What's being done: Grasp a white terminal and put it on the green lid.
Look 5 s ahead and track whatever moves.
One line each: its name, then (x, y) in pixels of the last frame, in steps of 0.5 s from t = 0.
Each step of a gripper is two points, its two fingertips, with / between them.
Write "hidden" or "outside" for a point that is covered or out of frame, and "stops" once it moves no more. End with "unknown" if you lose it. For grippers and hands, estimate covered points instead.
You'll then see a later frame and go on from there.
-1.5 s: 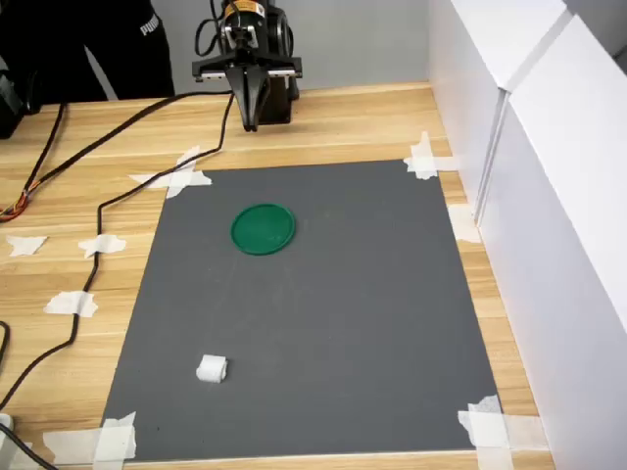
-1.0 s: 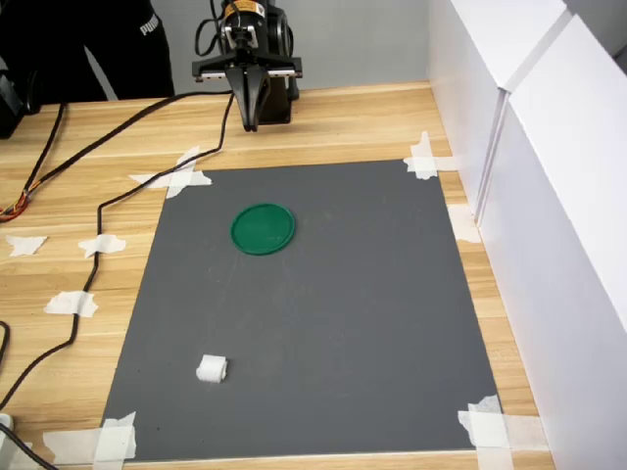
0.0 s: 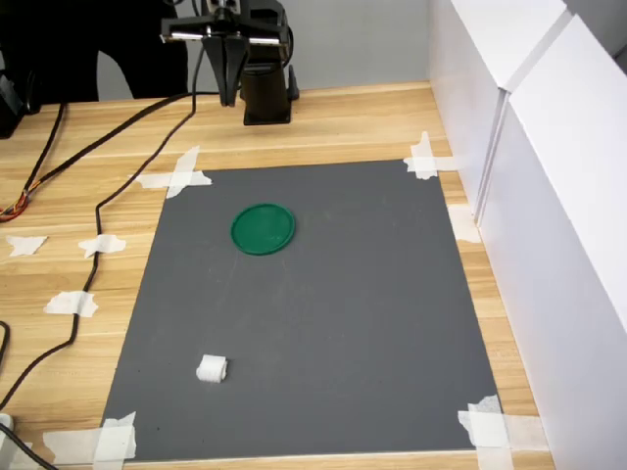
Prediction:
white terminal: (212, 368) (212, 368) (212, 368) (212, 368) (212, 368) (212, 368) (212, 368) (212, 368) (212, 368) (212, 368) (214, 353)
gripper: (229, 106)/(229, 106) (217, 113)/(217, 113) (240, 143)/(198, 154) (207, 184)/(127, 208) (201, 255)/(123, 291) (222, 295)/(156, 339) (231, 323)/(172, 365) (241, 336)/(185, 378) (239, 347)/(185, 385) (234, 352)/(195, 380) (234, 349)/(203, 371)

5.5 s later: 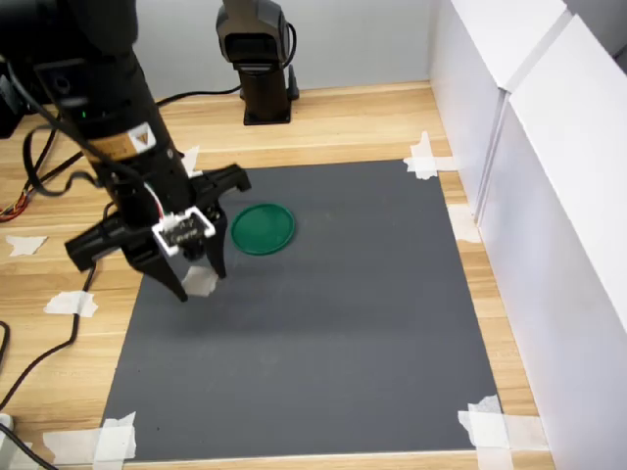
white terminal: (200, 281) (231, 181) (246, 170) (260, 191) (264, 210) (263, 216) (260, 219) stops
gripper: (220, 271)/(182, 293) (246, 175)/(215, 195) (258, 163)/(233, 181) (271, 185)/(248, 200) (276, 205)/(255, 221) (273, 210)/(253, 226) (274, 209)/(246, 231) (263, 186)/(233, 196) (207, 79)/(207, 79) (239, 81)/(239, 81) (247, 82)/(247, 82)

